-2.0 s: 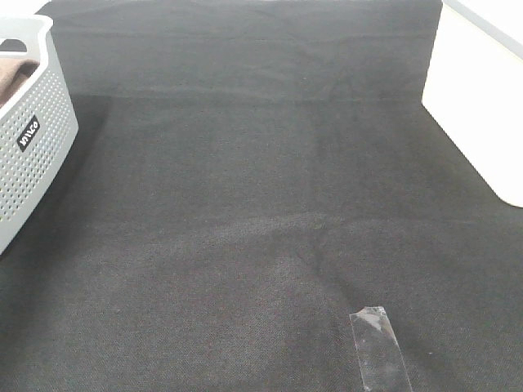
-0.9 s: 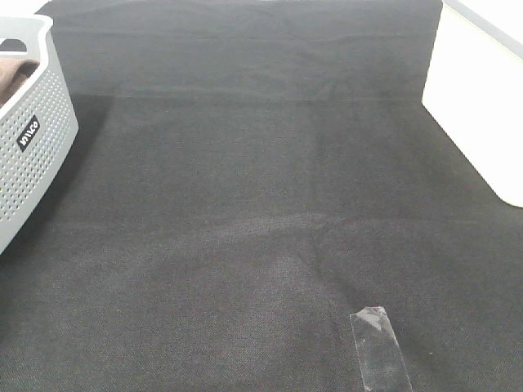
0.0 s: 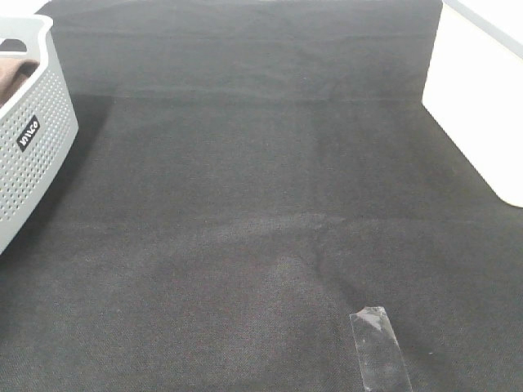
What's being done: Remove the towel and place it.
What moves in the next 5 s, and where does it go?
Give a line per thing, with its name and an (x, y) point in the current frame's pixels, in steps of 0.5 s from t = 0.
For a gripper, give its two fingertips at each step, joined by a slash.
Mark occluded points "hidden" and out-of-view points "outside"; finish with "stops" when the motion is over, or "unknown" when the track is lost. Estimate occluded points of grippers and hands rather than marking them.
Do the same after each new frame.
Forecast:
brown towel: (11, 79) (11, 79) (11, 78) (9, 66) (50, 70) (72, 71) (102, 71) (127, 70) (129, 71) (133, 78) (134, 99)
right gripper: outside outside outside outside (438, 143)/(483, 83) (340, 90)/(382, 48) (240, 88)/(271, 47) (204, 102)/(235, 65) (165, 118)/(193, 94) (163, 123)/(174, 112) (171, 133)/(177, 124)

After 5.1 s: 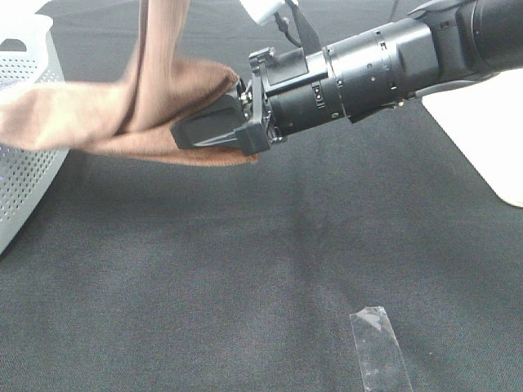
brown towel: (135, 105) (148, 100) (143, 86) (259, 78) (222, 78) (231, 71) (239, 64) (243, 59) (238, 62) (238, 64) (239, 68)
right gripper: (173, 136)/(178, 127) (226, 127)/(226, 119) outside outside outside outside outside outside outside outside outside

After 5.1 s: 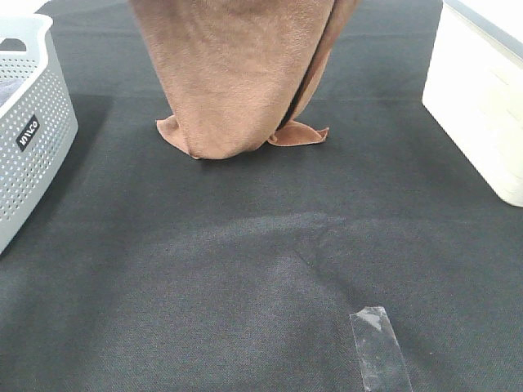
brown towel: (239, 69) (252, 81) (245, 143) (250, 245) (253, 278) (256, 282) (259, 286) stops
left gripper: outside (34, 29)/(25, 33) outside outside (13, 343)/(5, 351) outside outside outside outside outside outside
right gripper: outside (458, 16)/(467, 16) (518, 131)/(521, 129) (506, 272)/(514, 275) (464, 312)/(472, 313) outside outside outside outside outside outside

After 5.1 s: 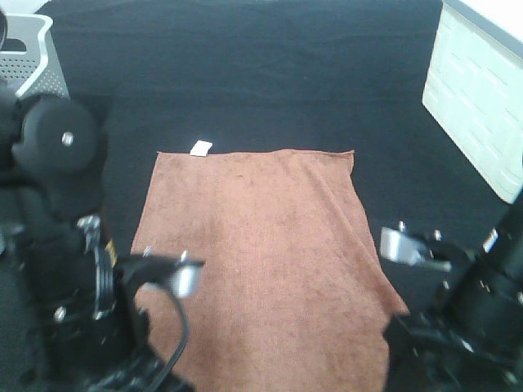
brown towel: (260, 286) (260, 286) (260, 286) (260, 286) (260, 286) (260, 286) (260, 286) (260, 285) (261, 277) (261, 263) (260, 246)
left gripper: outside outside (133, 162)/(74, 164) (159, 162)/(108, 166) (171, 160)/(124, 165) (179, 159)/(135, 165) (192, 168)/(166, 169) (190, 175)/(181, 174) (184, 155)/(180, 154) (181, 122)/(177, 121) (181, 87)/(177, 86)
right gripper: outside outside (369, 123)/(430, 131) (346, 139)/(397, 147) (334, 152)/(381, 161) (330, 155)/(376, 162) (332, 159)/(358, 159) (337, 163)/(345, 160) (342, 142)/(346, 139) (346, 108)/(350, 107) (344, 77)/(348, 76)

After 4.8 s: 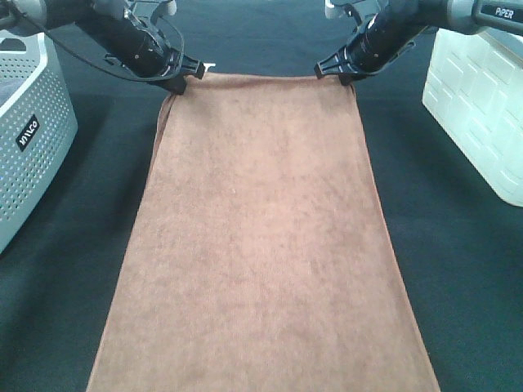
brown towel: (261, 249) (260, 243) (258, 243) (258, 248) (257, 253) (257, 258) stops
left gripper: (181, 93)/(177, 91) (180, 79)/(176, 79) (180, 82)/(176, 82) (183, 91)/(178, 90) (186, 99)/(181, 99) (192, 99)/(184, 102) (196, 102)/(186, 104) (182, 65)/(167, 61) (112, 19)/(103, 16) outside outside
right gripper: (343, 84)/(347, 82) (344, 69)/(348, 67) (341, 75)/(345, 73) (339, 87)/(343, 86) (337, 98)/(342, 98) (334, 98)/(341, 100) (331, 98)/(340, 100) (336, 60)/(373, 59) outside outside outside

